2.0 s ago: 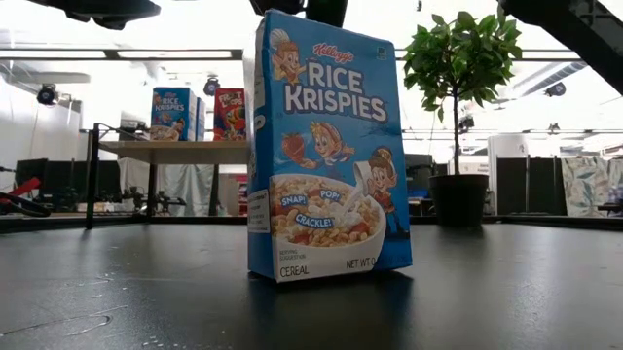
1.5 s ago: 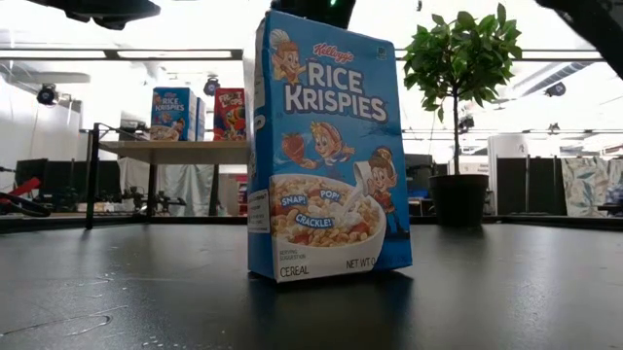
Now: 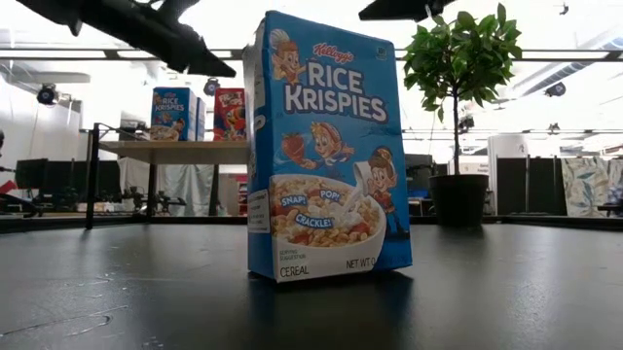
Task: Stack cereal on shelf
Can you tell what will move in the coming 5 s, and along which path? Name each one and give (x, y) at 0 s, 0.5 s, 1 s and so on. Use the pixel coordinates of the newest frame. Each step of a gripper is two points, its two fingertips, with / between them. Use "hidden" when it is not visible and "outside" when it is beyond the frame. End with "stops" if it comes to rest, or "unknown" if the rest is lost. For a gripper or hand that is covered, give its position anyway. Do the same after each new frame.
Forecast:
blue Rice Krispies box: (329, 148) (329, 148) (329, 148) (329, 148) (329, 148) (329, 148) (329, 148) (329, 148) (322, 142) (316, 136) (225, 52)
left gripper: (235, 75)/(233, 71) (265, 97)/(263, 93) (282, 112)/(280, 108) (269, 93)/(267, 89) (244, 32)/(242, 29) (237, 0)/(234, 0) outside outside outside outside outside
right gripper: (359, 16)/(362, 18) (360, 28)/(364, 31) (360, 30)/(364, 33) (362, 25)/(366, 28) (371, 2)/(376, 4) outside outside (336, 0)/(321, 22) (340, 22)/(324, 28) (344, 44)/(327, 34) outside

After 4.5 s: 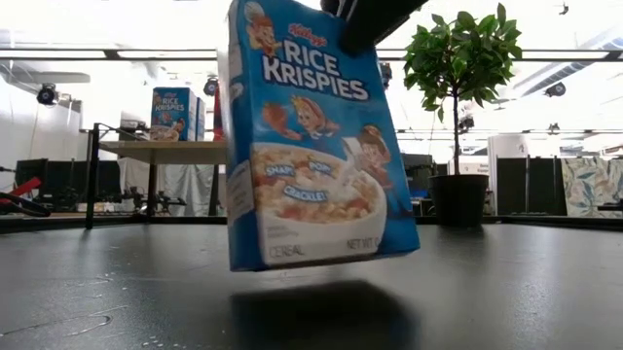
blue Rice Krispies box: (315, 136) (218, 46) (199, 41) (204, 93) (205, 104) (201, 106) stops
left gripper: outside outside outside outside outside outside outside outside (197, 32)/(199, 28) (198, 61)/(201, 58) (204, 73)/(207, 70)
right gripper: (345, 46)/(327, 34) outside (226, 17)/(229, 19) (227, 67)/(232, 68) (226, 79)/(232, 79) (224, 73)/(233, 74) (223, 68)/(234, 70) outside outside (296, 5)/(300, 7) (296, 7)/(300, 9)

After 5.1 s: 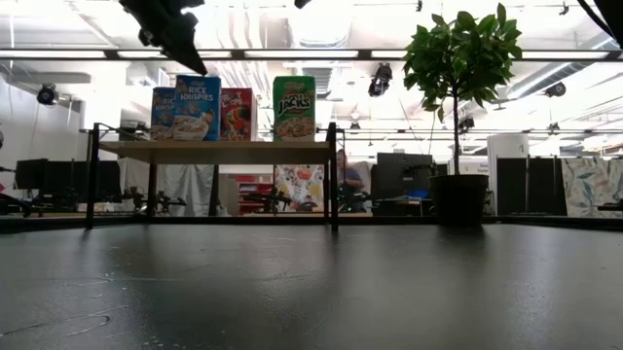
blue Rice Krispies box: (198, 108) (181, 108) (165, 108) stops
left gripper: (204, 75)/(207, 72) (186, 75)/(190, 72) (165, 72)/(168, 70) (184, 50)/(188, 47) (189, 68)/(193, 65) (181, 70)/(185, 67) (175, 44)/(178, 41) (146, 9)/(150, 7) (153, 2)/(157, 1) stops
right gripper: (296, 7)/(300, 9) (298, 8)/(302, 10) (300, 9)/(304, 11) (303, 10)/(308, 12) (310, 7)/(313, 10) (310, 6)/(314, 8) (313, 1)/(317, 3) outside outside outside outside

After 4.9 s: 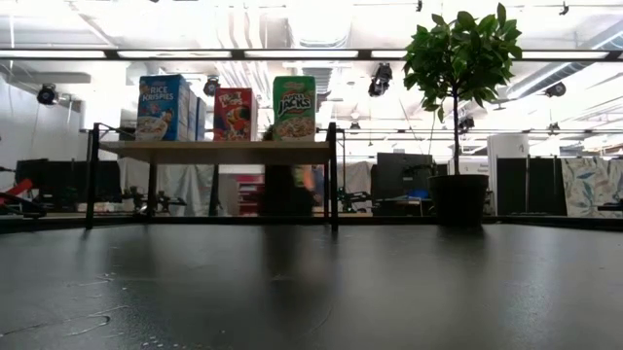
red Froot Loops box: hidden hidden hidden (451, 76) (357, 41) (250, 15) (225, 53) (227, 91) (229, 100) (231, 100) (240, 105)
left gripper: (153, 2)/(157, 1) (153, 2)/(157, 1) (153, 2)/(157, 1) (152, 2)/(156, 1) (135, 6)/(140, 5) (117, 11)/(122, 10) (113, 15)/(118, 14) stops
right gripper: outside outside outside (451, 12)/(477, 10) outside outside (237, 25)/(245, 24) (234, 67)/(243, 66) (235, 77)/(244, 76) stops

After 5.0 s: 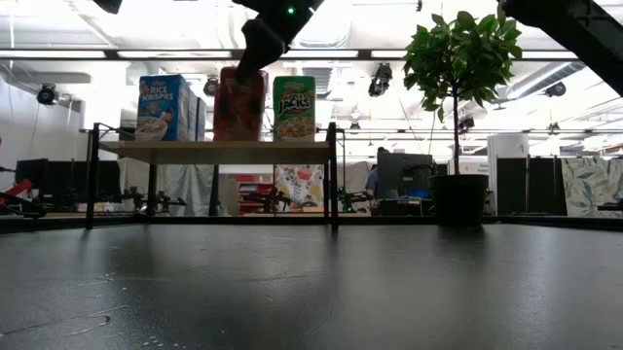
left gripper: (112, 14)/(117, 13) (112, 14)/(117, 13) (112, 13)/(117, 12) (112, 10)/(117, 9) (113, 9)/(118, 8) (121, 25)/(126, 23) (194, 38)/(198, 33) (219, 46)/(222, 41) (230, 41)/(232, 37) (239, 55)/(242, 51) (239, 71)/(242, 68)
right gripper: (238, 80)/(247, 79) (229, 71)/(237, 71) (226, 79)/(235, 79) (224, 80)/(233, 80) (218, 84)/(227, 84) (222, 31)/(229, 33) (234, 9)/(240, 12) (259, 41)/(264, 43) (293, 42)/(297, 45) (324, 22)/(328, 26) (335, 18)/(338, 21)

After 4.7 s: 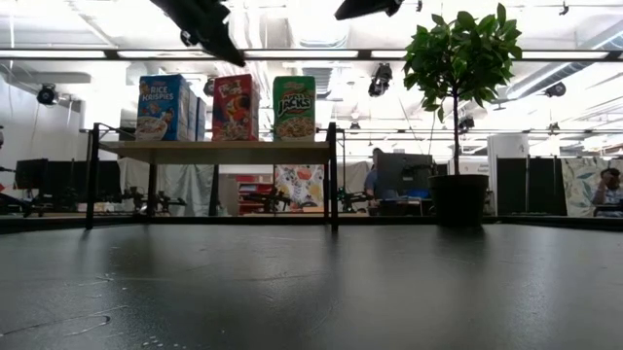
left gripper: (241, 67)/(244, 64) (237, 73)/(240, 70) (233, 79)/(237, 76) (232, 68)/(236, 65) (224, 48)/(228, 44) (224, 74)/(228, 71) (225, 78)/(229, 75) (216, 40)/(219, 37) (178, 23)/(181, 18) (133, 13)/(136, 7) (131, 28)/(133, 22)
right gripper: (335, 16)/(339, 19) (334, 19)/(338, 23) (334, 22)/(338, 26) (334, 24)/(338, 28) (330, 27)/(335, 32) (333, 48)/(338, 52) (335, 52)/(340, 56) (350, 42)/(355, 47) (385, 48)/(389, 53) (423, 57)/(427, 63) (450, 55)/(454, 60)

